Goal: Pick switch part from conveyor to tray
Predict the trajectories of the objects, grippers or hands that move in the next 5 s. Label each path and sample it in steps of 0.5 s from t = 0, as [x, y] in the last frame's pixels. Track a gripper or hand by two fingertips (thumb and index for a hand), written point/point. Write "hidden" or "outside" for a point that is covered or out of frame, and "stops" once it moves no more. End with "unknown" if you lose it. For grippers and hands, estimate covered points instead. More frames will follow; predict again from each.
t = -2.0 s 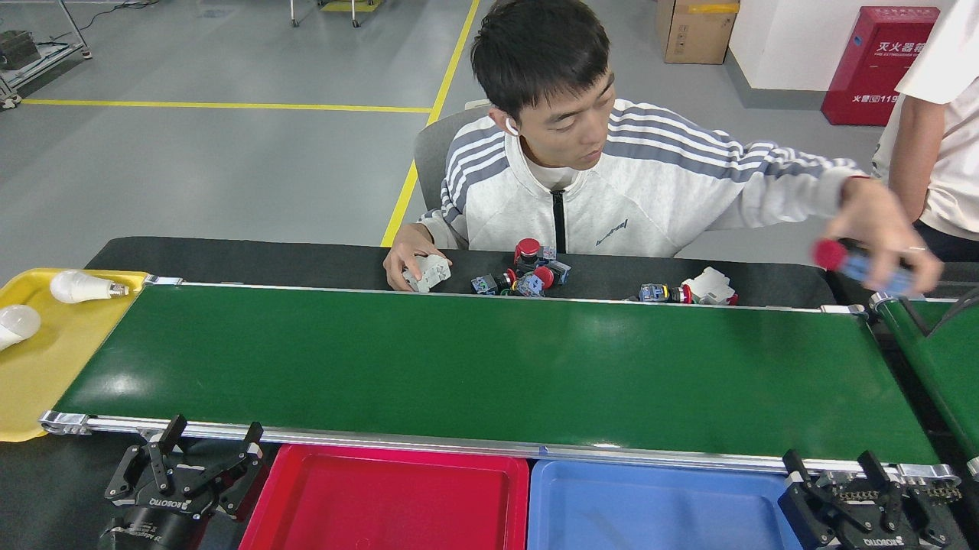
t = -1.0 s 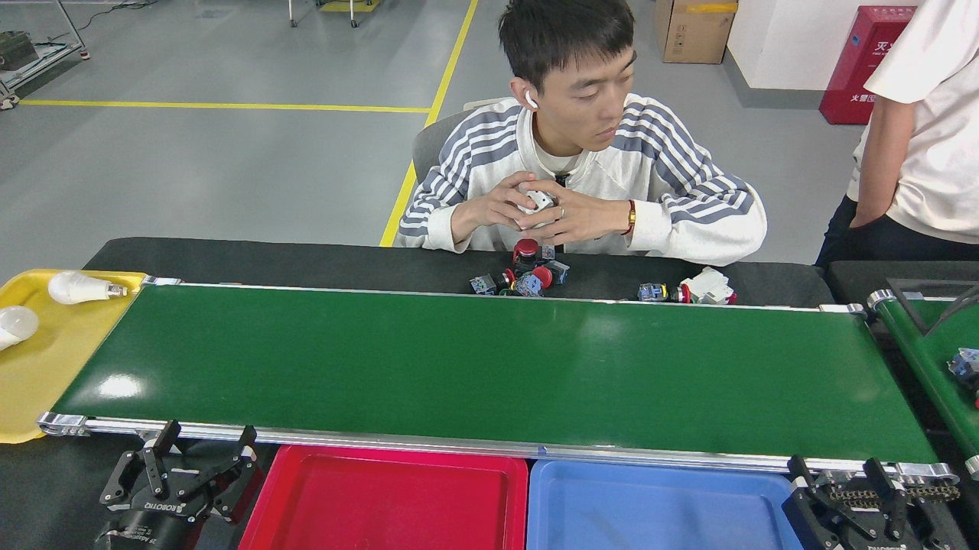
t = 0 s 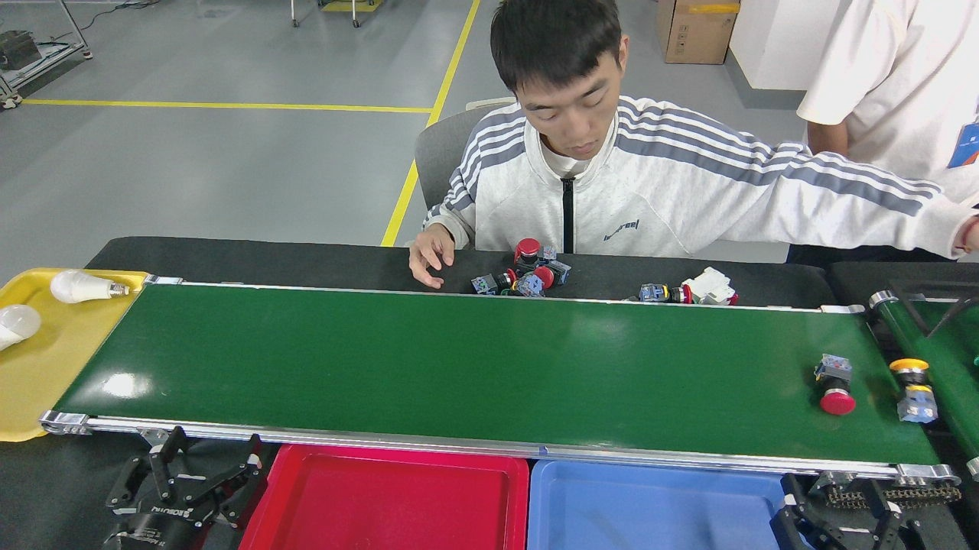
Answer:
red push-button switch: [834, 383] [792, 381] [769, 382] [731, 378] [639, 402] [441, 540] stops
yellow push-button switch: [913, 390] [840, 387] [812, 382] [779, 362] [743, 359] [713, 359] [677, 356] [646, 355] [609, 349] [574, 337] [514, 408]
green push-button switch: hidden [935, 380] [861, 403] [823, 401] [787, 399] [754, 398] [716, 395] [681, 392] [640, 377] [603, 347] [546, 412]
white circuit breaker: hidden [974, 345] [962, 350] [943, 364] [891, 381] [852, 383] [814, 381] [783, 381] [747, 378] [716, 376] [680, 373]
red push-button switch: [528, 255] [528, 255] [531, 254] [616, 249] hidden hidden hidden [944, 376] [896, 401] [861, 402] [823, 399]
red push-button switch: [534, 281] [531, 281] [525, 275] [623, 269] hidden hidden [955, 373] [908, 398] [869, 396] [836, 396] [798, 393]
red push-button switch: hidden hidden hidden hidden hidden hidden hidden [971, 353] [951, 382] [904, 405] [866, 404]
red push-button switch: [664, 293] [664, 293] [671, 295] [671, 295] [672, 295] [675, 296] [670, 294] [662, 290] [654, 286] [673, 275] [716, 251]
white circuit breaker: [710, 287] [710, 287] [717, 289] [717, 289] [718, 289] [722, 290] [723, 290] [729, 292] stops
green push-button switch: [554, 272] [554, 272] [558, 275] [572, 290] [573, 290] [575, 290] [574, 291] [580, 292] stops
hand on the left: [451, 261]/[441, 284] [493, 224]/[488, 246] [490, 234]/[488, 254] [492, 250]/[485, 271] [486, 256]/[480, 282] [496, 257]/[488, 279] [516, 268]/[510, 283] stops
hand on the right: [967, 251]/[977, 263] [545, 227]/[563, 257] [517, 240]/[525, 270] [663, 237]/[661, 258] [966, 259]/[977, 271] [913, 273]/[934, 291] [632, 285]/[669, 298] [635, 287]/[666, 300] [629, 271]/[641, 296] [645, 262]/[648, 285] [691, 243]/[705, 257]
robot's left gripper: [193, 432]/[262, 441] [199, 435]/[267, 446] [203, 436]/[270, 448] [204, 448]/[271, 461] [214, 445]/[280, 461] [198, 443]/[267, 453] [197, 434]/[267, 445] stops
robot's right gripper: [864, 480]/[789, 473] [864, 434]/[792, 423] [803, 399]/[736, 389] [733, 376]/[731, 376] [598, 388]/[585, 397] [568, 420]/[525, 465] [821, 459]/[753, 450] [698, 391]/[639, 400] [651, 366]/[595, 376] [592, 339]/[573, 343] [527, 379]/[519, 385]

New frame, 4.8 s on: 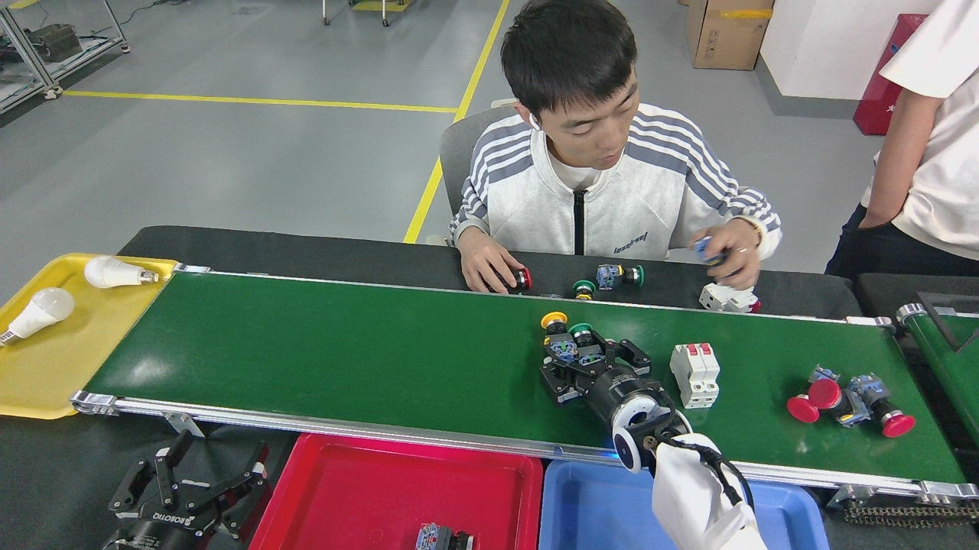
red push-button switch: [445, 541] [444, 541] [426, 544] [413, 545] [413, 545] [413, 545] [413, 545] hidden [404, 547] stops
yellow push-button switch: [558, 338] [456, 500] hidden hidden hidden hidden hidden hidden hidden hidden hidden
green push-button switch: [587, 347] [491, 497] [486, 507] [482, 515] [482, 515] [482, 515] [482, 515] [485, 508] stops
white circuit breaker: [695, 374] [659, 371] [627, 369] [594, 367] [560, 364] [527, 361] [490, 358] [455, 353] [421, 350] [389, 347] [364, 340]
red push-button switch: [838, 400] [802, 397] [767, 395] [730, 392] [687, 383] [652, 374] [554, 423] hidden hidden hidden hidden
red push-button switch: [812, 394] [777, 391] [743, 388] [709, 385] [667, 370] [625, 347] [588, 338] [554, 335] [522, 332] [491, 329] [460, 325]
red push-button switch: [881, 405] [845, 402] [811, 399] [775, 396] [739, 390] [706, 382] [668, 378] [631, 375] [595, 370] [561, 366] [527, 363]
red push-button switch: [716, 251] hidden hidden [955, 388] [892, 408] [847, 407] [807, 403] [768, 399] [729, 394] [688, 383] [661, 375]
green push-button switch: hidden hidden hidden hidden [958, 374] [914, 370] [865, 361] [826, 361] [788, 355] [752, 350] [717, 347]
green push-button switch: [620, 277] [626, 277] [627, 277] [635, 279] [663, 286] [683, 286] [734, 258] hidden hidden [921, 402] [891, 401]
white circuit breaker: [730, 295] [729, 295] [725, 295] [714, 295] [707, 297] [716, 296] [769, 275] hidden hidden [968, 370] [933, 383]
red push-button switch: [508, 280] [509, 280] [545, 284] [581, 288] [601, 290] [601, 290] [601, 290] [601, 290] [607, 287] [632, 285] [705, 273]
green push-button switch: [583, 292] [584, 292] [611, 294] [629, 295] [624, 295] [621, 295] [621, 295] [621, 295] [636, 284] [634, 282] [687, 268]
hand on the left: [522, 267]/[516, 286] [522, 270]/[517, 287] [581, 270]/[577, 290] [627, 272]/[628, 295] [632, 278]/[640, 301] [627, 280]/[637, 301] [627, 280]/[637, 301] [627, 280]/[638, 301] [620, 261]/[616, 291] [623, 258]/[618, 285] [628, 252]/[624, 272]
hand on the right: [691, 243]/[705, 257] outside outside [658, 259]/[692, 298] [656, 272]/[676, 294] [683, 273]/[700, 294] [737, 244]/[750, 269] outside [620, 264]/[641, 286] [623, 261]/[631, 289] [679, 250]/[692, 279]
robot's left gripper: [195, 435]/[264, 448] [199, 433]/[269, 446] [208, 435]/[277, 450] [211, 435]/[280, 451] [212, 437]/[280, 453] [214, 442]/[282, 458] [229, 439]/[295, 457] [357, 397]/[419, 424] [399, 352]/[457, 373] [368, 352]/[419, 362] [362, 348]/[362, 348]
robot's right gripper: [569, 341]/[568, 341] [500, 454]/[463, 517] [796, 481]/[732, 478] [793, 430]/[724, 423] [706, 386]/[644, 387] [646, 365]/[641, 366] [566, 409]/[519, 434] [582, 436]/[529, 473] [796, 451]/[728, 440] [713, 398]/[650, 394] [659, 370]/[651, 370]

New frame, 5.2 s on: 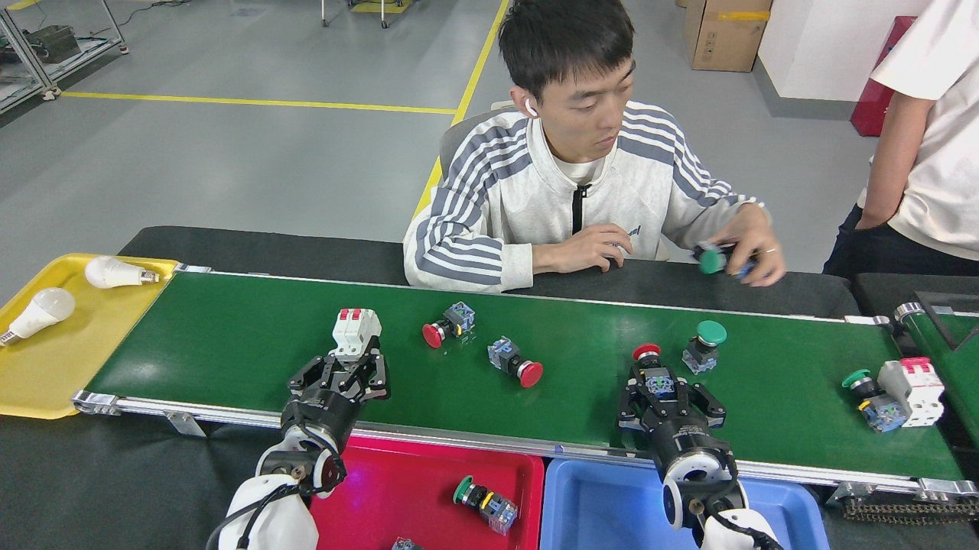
white circuit breaker: [356, 336] [368, 373] [476, 428] [588, 491] [623, 511] stops
red push-button switch: [448, 324] [419, 322] [385, 321] [350, 321] [323, 317] [300, 313] [271, 309] [241, 308] [212, 306] [184, 304] [158, 303]
red push-button switch: [514, 362] [482, 359] [447, 357] [410, 356] [380, 353] [354, 348] [322, 345] [291, 341] [262, 335] [329, 367] hidden
red push-button switch: [653, 374] [521, 458] hidden [428, 545] [433, 545] [437, 544] [436, 544] [434, 544] [434, 544] [419, 547] [419, 547]
green push-button switch: [704, 347] [670, 344] [634, 342] [595, 339] [565, 336] [537, 334] [503, 330] [469, 327] [436, 324] [402, 322] [373, 321]
green push-button switch: [873, 400] [838, 397] [800, 394] [760, 390] [726, 388] [690, 378] [652, 364] [583, 399] [484, 465] [443, 525] [450, 521]
white circuit breaker: [912, 391] [876, 390] [838, 385] [798, 380] [764, 379] [733, 376] [699, 350] [664, 339] [628, 336] [595, 336] [566, 333]
red push-button switch: [740, 266] hidden hidden [935, 382] [885, 400] [843, 405] [802, 401] [763, 397] [725, 393] [690, 391] [657, 389]
green push-button switch: [722, 260] hidden hidden [968, 356] [938, 401] [900, 416] [859, 412] [819, 407] [781, 403] [746, 402] [714, 400]
green push-button switch: hidden hidden hidden hidden [942, 368] [911, 377] [869, 377] [831, 373] [793, 368] [760, 368] [729, 366]
hand on the left: [629, 247]/[624, 264] [624, 252]/[629, 264] [627, 256]/[636, 268] [609, 267]/[620, 277] stops
hand on the right: [710, 244]/[731, 272] outside [563, 223]/[549, 246] [536, 238]/[523, 248] [528, 244]/[514, 250] stops
robot's left gripper: [363, 343]/[363, 343] [378, 380]/[379, 381] [431, 400]/[439, 404] [582, 476]/[640, 537] [380, 432]/[443, 450] [274, 419]/[341, 427] [281, 357]/[343, 358] [269, 342]/[326, 338] [270, 331]/[277, 330] [342, 377]/[363, 381] [368, 445]/[422, 485]
robot's right gripper: [651, 372]/[650, 372] [540, 441]/[491, 494] [733, 431]/[670, 444] [920, 479]/[839, 463] [814, 433]/[744, 432] [721, 407]/[659, 415] [683, 366]/[629, 373] [625, 360]/[624, 360] [518, 424]/[475, 479] [758, 450]/[694, 451] [847, 478]/[773, 466]

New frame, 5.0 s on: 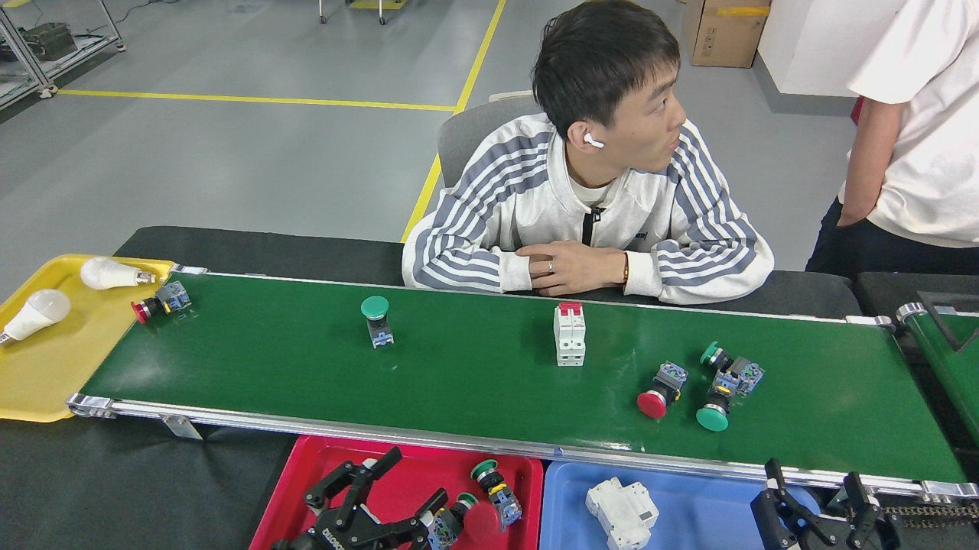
green push-button switch: [497, 493] [497, 492] [495, 490] [488, 490] [486, 490] [485, 491] [485, 492] [485, 492] [485, 492] [480, 492] [471, 492]
white circuit breaker: [621, 510] [621, 510] [619, 510] [612, 509] [610, 507] [607, 507] [607, 510] [607, 510] [607, 510] [602, 507] [592, 504]
red push-button switch: [161, 302] [129, 308] [111, 314] [100, 318] [93, 322] [88, 323] [84, 325] [84, 325] [84, 326] [74, 332] [57, 341]
green push-button switch: [376, 321] [344, 318] [317, 318] [281, 317] [266, 313] [305, 324] [406, 522] [395, 522] [395, 522] [390, 523] [381, 526]
green push-button switch: [450, 521] [450, 520] [448, 518] [442, 520] [440, 521] [439, 517] [442, 519] [442, 519] [442, 519] [436, 520] [428, 521]
white circuit breaker: [569, 333] [535, 330] [503, 327] [465, 325] [427, 324] [394, 324] [357, 324] [327, 322] [295, 321] [261, 321] [217, 324]
red push-button switch: [661, 390] [623, 383] [585, 374] [532, 369] [485, 371] [449, 370] [410, 370] [381, 368] [345, 367] [309, 368] [263, 370]
green push-button switch: [717, 400] [677, 393] [634, 383] [564, 392] [449, 481] [445, 483] [445, 486] [445, 486] [445, 486] [439, 486] [430, 487]
green push-button switch: [733, 367] [695, 363] [663, 359] [619, 354] [580, 351] [546, 350] [508, 350] [479, 348] [443, 347] [409, 345] [361, 348]
hand on the left: [606, 270]/[620, 281] [606, 270]/[620, 281] [604, 270]/[617, 281] [596, 270]/[610, 281] [590, 267]/[604, 278] [587, 267]/[601, 278] [587, 267]/[601, 278] [587, 267]/[601, 278] [586, 267]/[600, 278] [581, 267]/[594, 278] [569, 269]/[583, 278]
hand on the right: [529, 244]/[517, 252] [529, 244]/[517, 252] [527, 245]/[513, 252] [519, 246]/[506, 252] [514, 243]/[500, 252] [511, 243]/[499, 252] [511, 243]/[497, 252] [511, 243]/[497, 252] [509, 243]/[495, 252] [503, 245]/[489, 252] [490, 246]/[476, 254]
robot's left gripper: [385, 452]/[436, 497] [234, 426]/[303, 431] [269, 331]/[328, 334] [264, 319]/[319, 316] [274, 313]/[280, 312] [311, 339]/[321, 342] [350, 471]/[400, 515] [220, 436]/[288, 441] [232, 335]/[293, 336] [225, 324]/[283, 319] [221, 326]/[231, 323]
robot's right gripper: [849, 477]/[776, 465] [717, 411]/[654, 421] [624, 381]/[616, 383] [536, 390]/[523, 398] [526, 403]/[475, 449] [861, 463]/[787, 456] [871, 456]/[795, 450] [869, 459]/[793, 454] [865, 459]/[790, 454] [854, 457]/[781, 455] [838, 453]/[767, 455]

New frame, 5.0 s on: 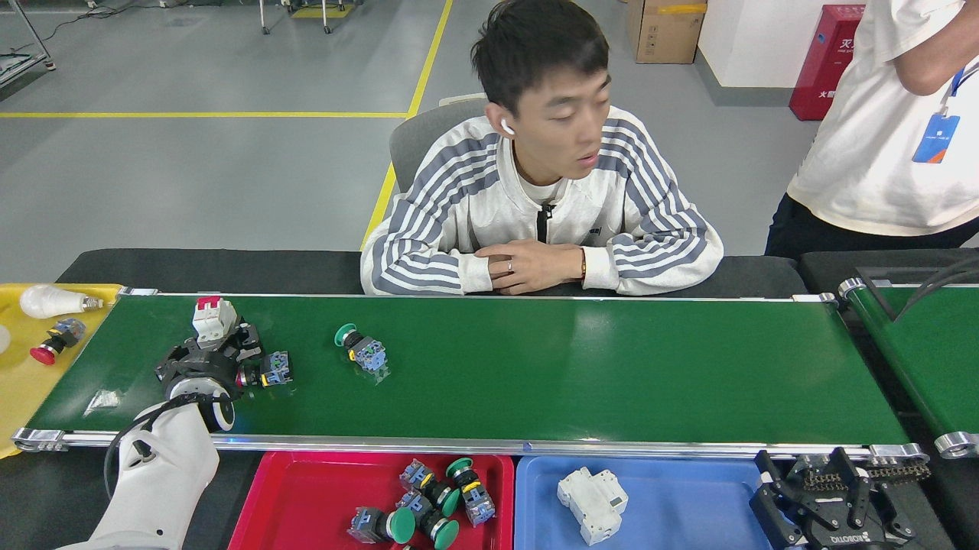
green push-button switch: [471, 492] [478, 492] [479, 492] [481, 492] [486, 492] [485, 492] [472, 492] [426, 500] [395, 507] [398, 507] [411, 504]
white circuit breaker: [592, 504] [599, 506] [602, 507] [607, 506] [613, 509] [611, 507] [595, 503] [548, 492] [517, 486] [519, 486] [532, 486]
red push-button switch: [57, 341] [69, 334] [70, 335] [72, 333] [86, 325] [86, 325] [59, 340] hidden hidden hidden hidden
green push-button switch: [381, 526] [387, 523] [389, 523] [390, 524] [398, 522] [396, 521] [381, 525] [337, 543] hidden hidden [325, 548]
green push-button switch: [428, 521] [434, 520] [436, 519] [437, 519] [443, 519] [442, 519] [428, 521] [383, 532] [354, 542] [357, 542] [370, 537]
white circuit breaker: [216, 324] [311, 334] [525, 462] [568, 515] [570, 538] [569, 536] [556, 535] [514, 531] [485, 529] [490, 529] [501, 527]
red push-button switch: [263, 370] [260, 371] [239, 373] [208, 372] [186, 363] [155, 362] [100, 373] hidden hidden hidden hidden
green push-button switch: [430, 487] [437, 486] [439, 486] [440, 486] [447, 486] [445, 484] [431, 487] [383, 500] [352, 512] [355, 512] [368, 508]
green push-button switch: [361, 348] [338, 345] [312, 344] [282, 343] [259, 338] [228, 336] [177, 345] [65, 388] hidden hidden hidden
hand on the left: [569, 269]/[583, 278] [577, 268]/[591, 278] [580, 265]/[594, 275] [599, 251]/[615, 261] [609, 252]/[626, 263] [607, 252]/[624, 263] [589, 251]/[606, 261] [523, 248]/[540, 256] [473, 249]/[491, 257] [475, 250]/[493, 258] [460, 252]/[475, 259]
hand on the right: [489, 246]/[476, 254] [500, 245]/[486, 254] [522, 244]/[514, 252] [617, 249]/[632, 252] [620, 249]/[633, 255] [620, 249]/[633, 255] [603, 245]/[612, 252] [538, 240]/[547, 248] [488, 241]/[497, 249] [489, 241]/[498, 249] [504, 241]/[515, 249]
robot's left gripper: [221, 326]/[232, 323] [270, 300]/[276, 300] [571, 482]/[583, 493] [551, 462]/[614, 513] [272, 436]/[341, 437] [228, 373]/[294, 369] [158, 359]/[223, 346] [47, 404]/[114, 384] outside/[15, 425] outside/[9, 427] [4, 427]/[17, 420]
robot's right gripper: [839, 453]/[767, 455] [841, 454]/[770, 455] [842, 450]/[770, 451] [841, 444]/[770, 446] [853, 444]/[781, 445] [853, 444]/[781, 444] [853, 442]/[781, 442] [799, 407]/[732, 415] [728, 392]/[668, 409] [711, 383]/[653, 402] [711, 384]/[653, 403]

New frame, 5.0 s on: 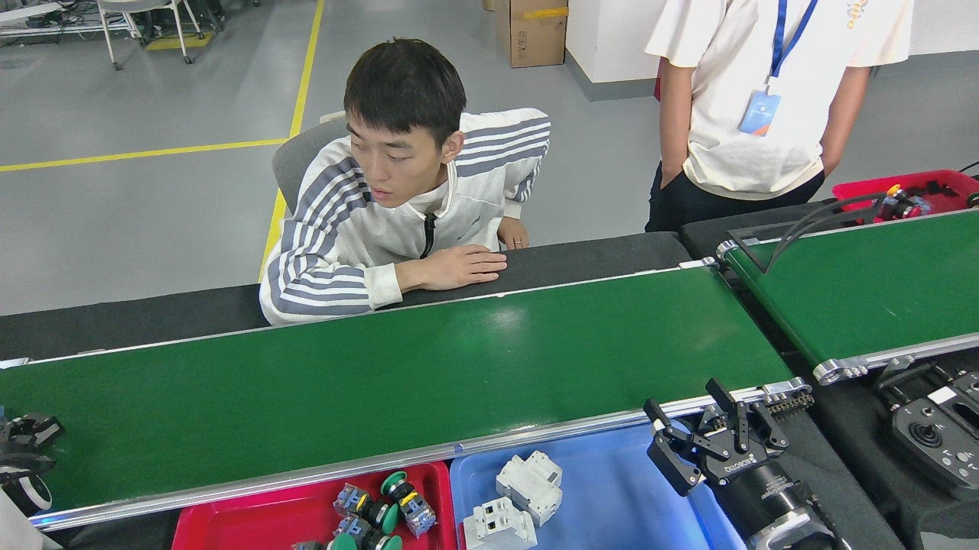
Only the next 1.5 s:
green push-button switch: [408, 504] [435, 499] [456, 497] [460, 497]
white circuit breaker: [529, 486] [557, 492] [578, 498] [584, 501]
green push-button switch: [323, 548] [347, 540] [366, 534] [371, 533]
green push-button switch: [367, 538] [393, 528] [413, 526] [419, 526]
white circuit breaker: [499, 527] [524, 531] [542, 534] [547, 535]
green push-button switch: [366, 509] [393, 499] [413, 494] [419, 493]
hand on the left: [488, 249]/[506, 257] [187, 277]/[170, 279] [65, 337]/[40, 369] [48, 363]/[24, 398]
hand on the right: [500, 241]/[511, 249] [540, 241]/[550, 249] [568, 244]/[582, 250] [575, 244]/[591, 251]
robot's left gripper: outside/[14, 422] [150, 366]/[164, 364] [226, 462]/[286, 473] [151, 466]/[225, 463]
robot's right gripper: [711, 384]/[653, 403] [745, 386]/[683, 398] [805, 436]/[732, 437] [832, 441]/[754, 441]

